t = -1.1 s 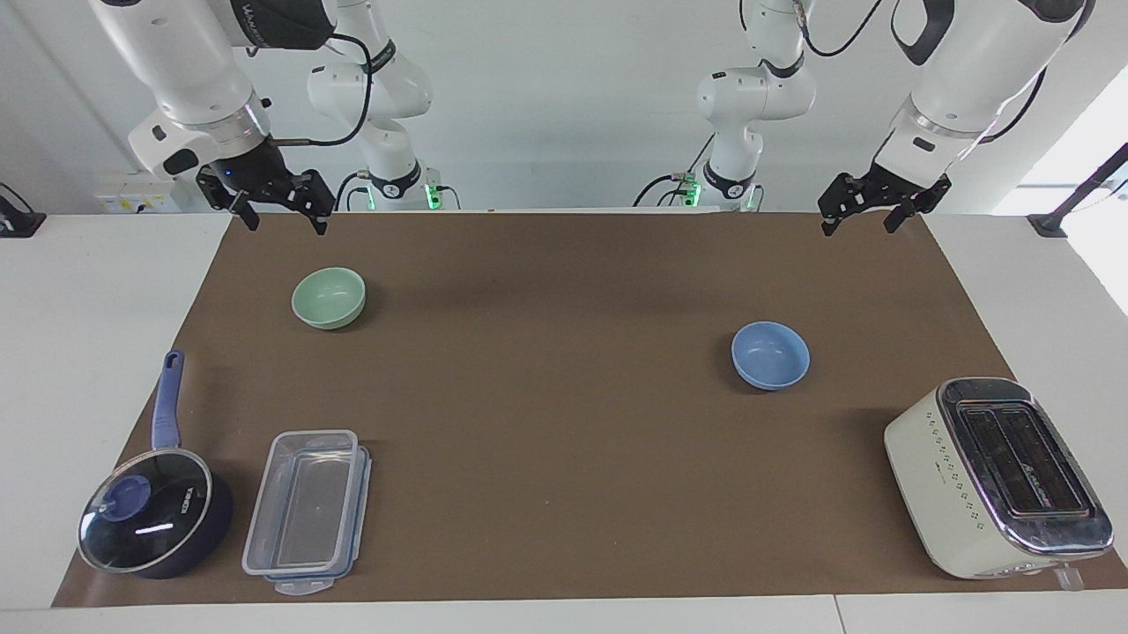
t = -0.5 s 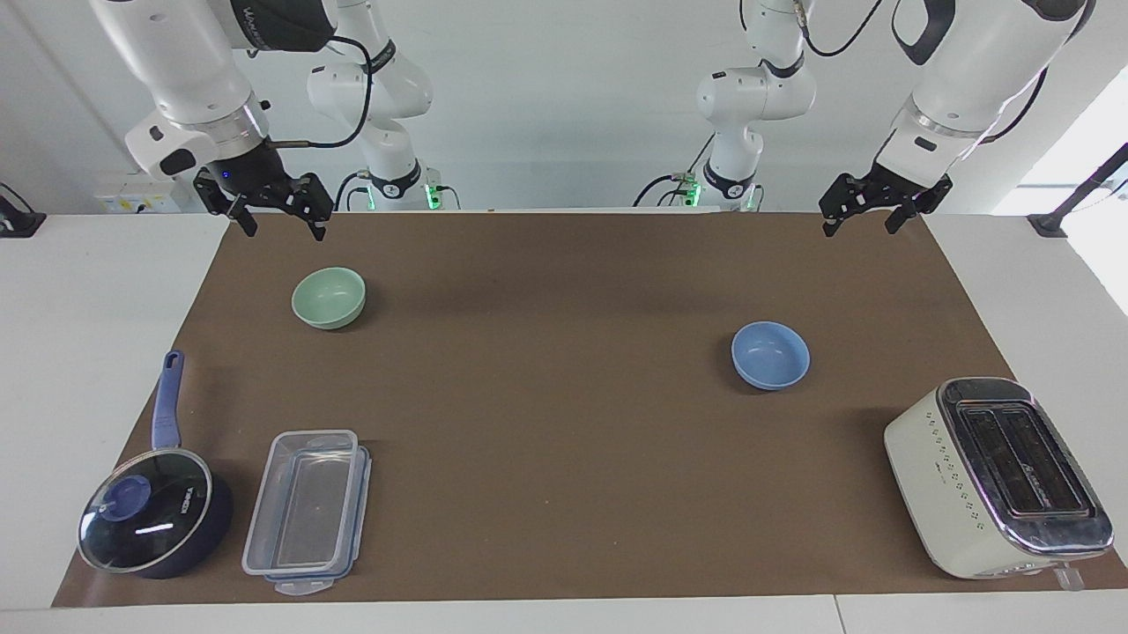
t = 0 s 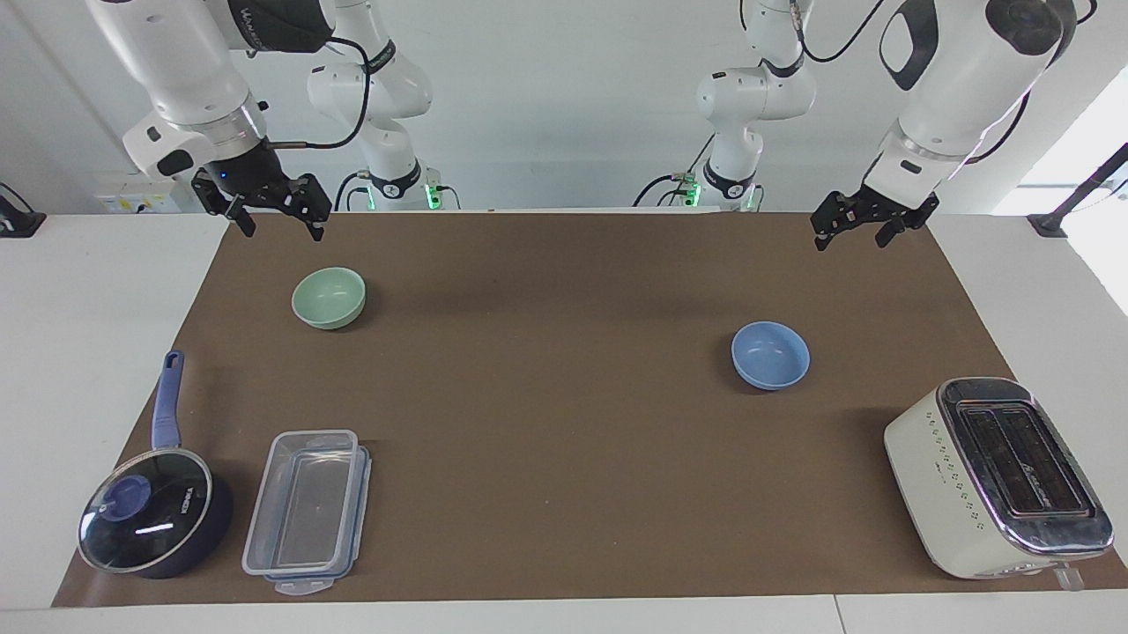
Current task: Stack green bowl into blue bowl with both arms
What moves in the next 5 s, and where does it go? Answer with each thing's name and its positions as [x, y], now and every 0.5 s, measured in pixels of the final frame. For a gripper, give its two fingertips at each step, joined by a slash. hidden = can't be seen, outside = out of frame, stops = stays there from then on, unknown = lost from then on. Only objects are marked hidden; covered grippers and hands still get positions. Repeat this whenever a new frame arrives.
green bowl: [330, 298] [330, 298] [330, 298] [330, 298] [330, 298] [330, 298] [331, 295] [349, 289] [430, 284] [531, 281] [571, 296]
blue bowl: [770, 356] [770, 356] [770, 356] [765, 356] [728, 346] [652, 332] [574, 315] stops
robot's left gripper: [815, 260]/[869, 257] [783, 312]/[831, 310] [773, 347]/[808, 345] [790, 351]/[793, 351] [772, 346]/[775, 345] [632, 316]/[634, 315] [596, 315]/[598, 315] [594, 322]/[610, 319] [673, 326]/[717, 315] [794, 313]/[846, 309] [820, 251]/[879, 254]
robot's right gripper: [254, 232]/[317, 237] [258, 235]/[321, 239] [262, 273]/[317, 276] [267, 281]/[317, 282] [276, 304]/[322, 302] [279, 307]/[321, 303] [294, 307]/[300, 306] [309, 297]/[311, 297] [404, 291]/[406, 290] [505, 292]/[507, 291] [539, 307]/[541, 306]

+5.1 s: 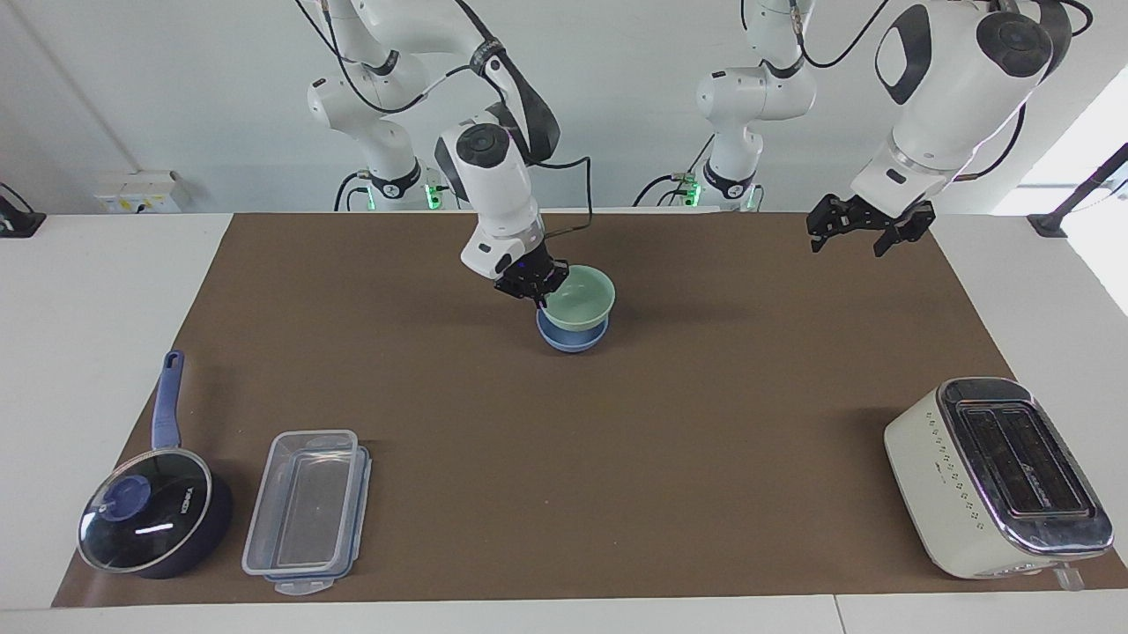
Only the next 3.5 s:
robot's right gripper: [541, 306]/[543, 306] [538, 310]/[540, 310] [536, 313]/[538, 312] [525, 312]/[551, 307] [433, 298]/[483, 293] [322, 287]/[374, 287] [285, 262]/[344, 264] [257, 244]/[318, 249]

